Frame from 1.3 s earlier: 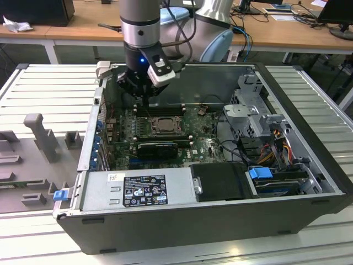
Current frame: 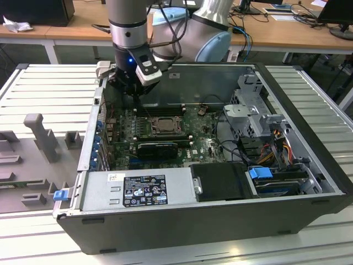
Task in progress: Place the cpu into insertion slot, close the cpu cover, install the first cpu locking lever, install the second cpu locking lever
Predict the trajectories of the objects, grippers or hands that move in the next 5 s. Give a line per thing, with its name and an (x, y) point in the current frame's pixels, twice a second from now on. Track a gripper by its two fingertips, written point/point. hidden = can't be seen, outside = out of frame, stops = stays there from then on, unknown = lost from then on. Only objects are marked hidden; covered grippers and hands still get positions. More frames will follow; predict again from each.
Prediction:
first cpu locking lever: (147, 112) (151, 112) (156, 112) (160, 112) (163, 113) (164, 114) (164, 114) stops
gripper: (138, 106)/(138, 106) (150, 105)/(150, 105) (157, 103)/(157, 103) (158, 105)/(158, 105) (163, 108)/(163, 108) (165, 110)/(165, 110) (168, 111)/(168, 111) (170, 112)/(169, 112) (170, 113)/(170, 113) stops

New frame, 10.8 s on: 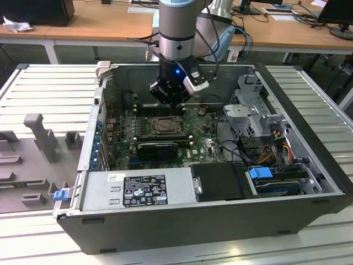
gripper: (173, 114)/(173, 114) (173, 111)/(173, 111) (173, 111)/(173, 111) (173, 112)/(173, 112) (174, 110)/(174, 110) (174, 110)/(174, 110) (175, 115)/(174, 115) (175, 120)/(174, 120) (174, 125)/(174, 125) (172, 125)/(172, 125) (170, 128)/(170, 128)

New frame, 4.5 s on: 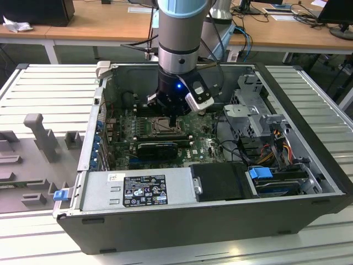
gripper: (172, 125)/(172, 125) (170, 128)/(170, 128) (165, 128)/(165, 128) (164, 131)/(163, 131) (160, 132)/(160, 132) (160, 132)/(159, 132) (160, 132)/(159, 132) (160, 132)/(159, 132) (159, 134)/(158, 134) (156, 134)/(156, 134) (154, 135)/(154, 135)

